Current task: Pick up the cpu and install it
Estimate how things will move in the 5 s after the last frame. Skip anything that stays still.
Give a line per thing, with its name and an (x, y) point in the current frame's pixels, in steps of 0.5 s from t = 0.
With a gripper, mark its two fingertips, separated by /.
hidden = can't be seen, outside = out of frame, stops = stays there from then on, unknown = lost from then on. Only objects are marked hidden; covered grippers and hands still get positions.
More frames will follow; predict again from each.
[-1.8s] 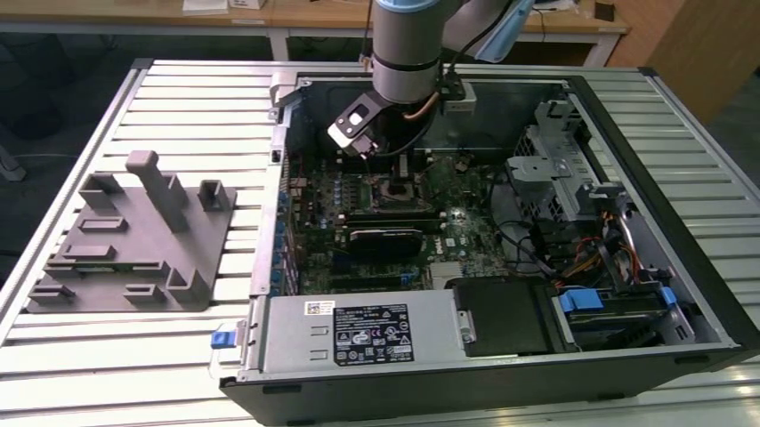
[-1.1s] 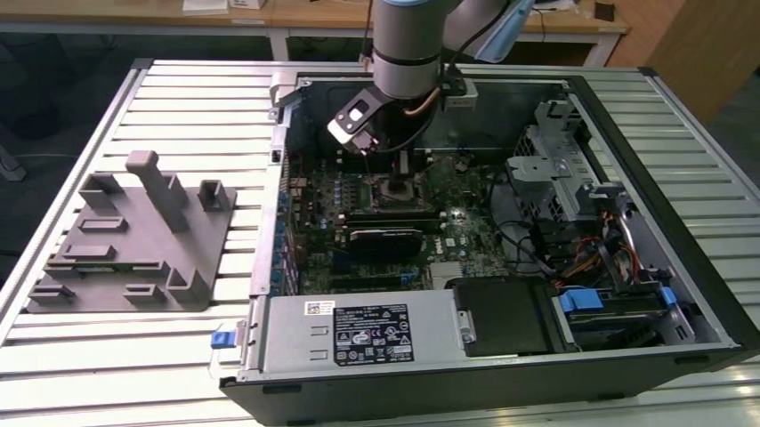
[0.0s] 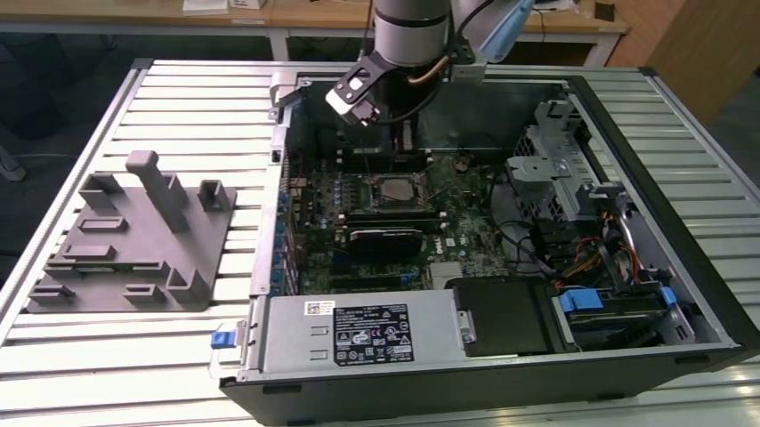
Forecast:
gripper: (399, 169)/(398, 168) (399, 166)/(399, 166) (399, 166)/(399, 165) (399, 165)/(399, 165) (401, 165)/(401, 165) (408, 165)/(408, 165) (418, 164)/(418, 164) (429, 164)/(429, 163) (441, 163)/(441, 163) (451, 162)/(451, 162) (459, 162)/(459, 162)

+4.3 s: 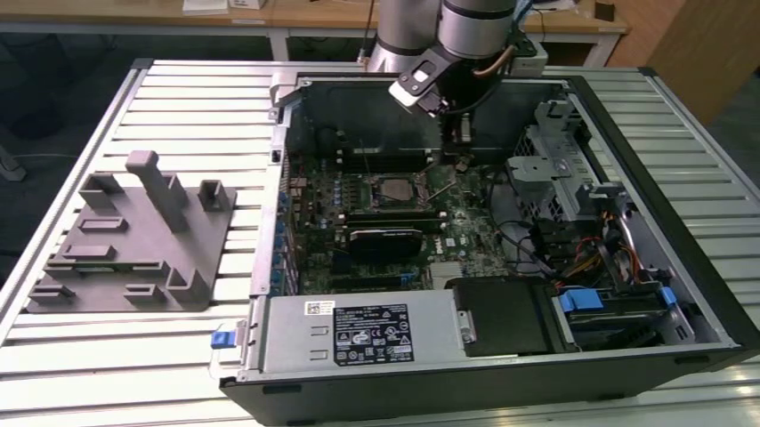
metal CPU socket load plate: (438, 178) (438, 178) (438, 178) (438, 178) (438, 178) (438, 178) (438, 178) (437, 177) (434, 175) (423, 175) (407, 183)
gripper: (447, 163)/(447, 162) (456, 162)/(456, 162) (463, 162)/(463, 161) (465, 162)/(465, 162) (465, 164)/(465, 164) (464, 166)/(464, 166) (464, 167)/(464, 167) (462, 167)/(462, 167) (450, 167)/(450, 167) (436, 167)/(436, 167) (426, 167)/(426, 167)

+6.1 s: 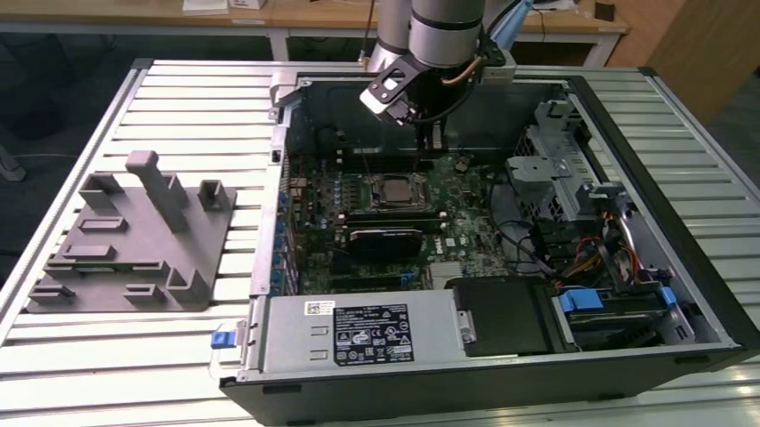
gripper: (422, 168)/(422, 168) (421, 168)/(421, 168) (415, 169)/(415, 168) (413, 171)/(413, 171) (407, 172)/(407, 172) stops

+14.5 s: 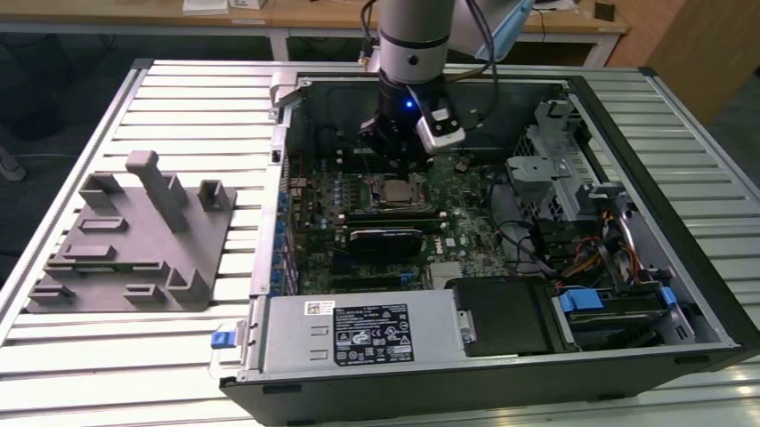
gripper: (401, 176)/(401, 176) (399, 178)/(398, 178) (396, 181)/(395, 181) (391, 183)/(391, 183) (387, 185)/(387, 185) (383, 187)/(383, 187) stops

